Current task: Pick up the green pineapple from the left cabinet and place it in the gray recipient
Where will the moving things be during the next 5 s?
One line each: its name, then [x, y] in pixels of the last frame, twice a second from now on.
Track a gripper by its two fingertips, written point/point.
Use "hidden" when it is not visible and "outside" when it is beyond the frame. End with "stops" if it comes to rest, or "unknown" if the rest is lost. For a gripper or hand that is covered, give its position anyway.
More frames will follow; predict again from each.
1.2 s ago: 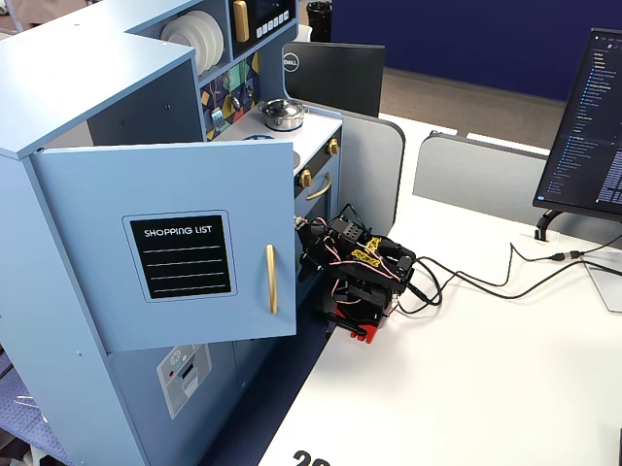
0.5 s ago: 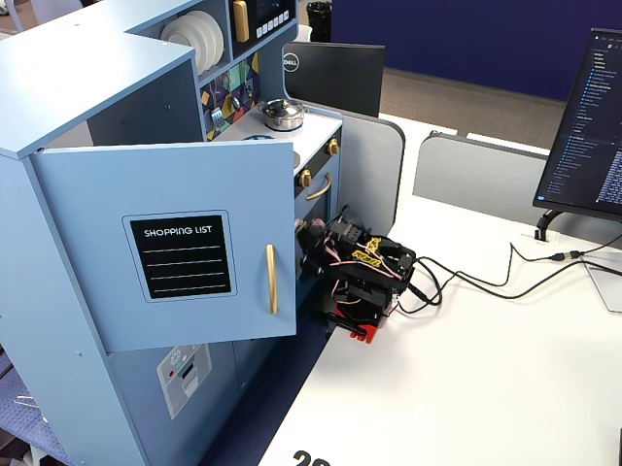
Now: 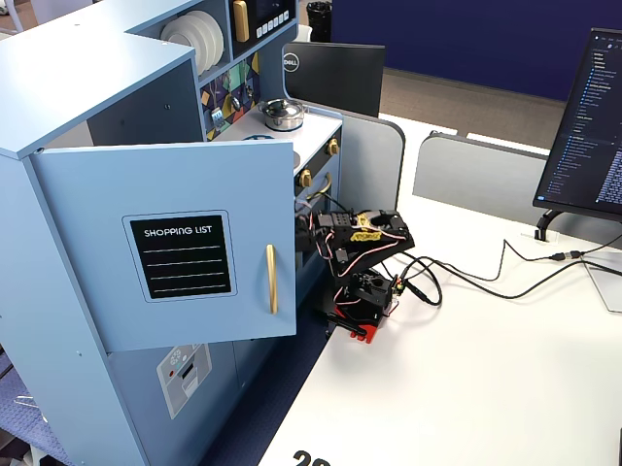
black robot gripper: [238, 239]/[238, 244] [220, 229]/[221, 247] [205, 235]/[208, 256] [194, 242]/[196, 259] [200, 240]/[202, 253] [238, 220]/[238, 232] [241, 167]/[237, 178] [232, 156]/[222, 168] [243, 168]/[234, 181] [260, 200]/[256, 209] [268, 257]/[269, 262]

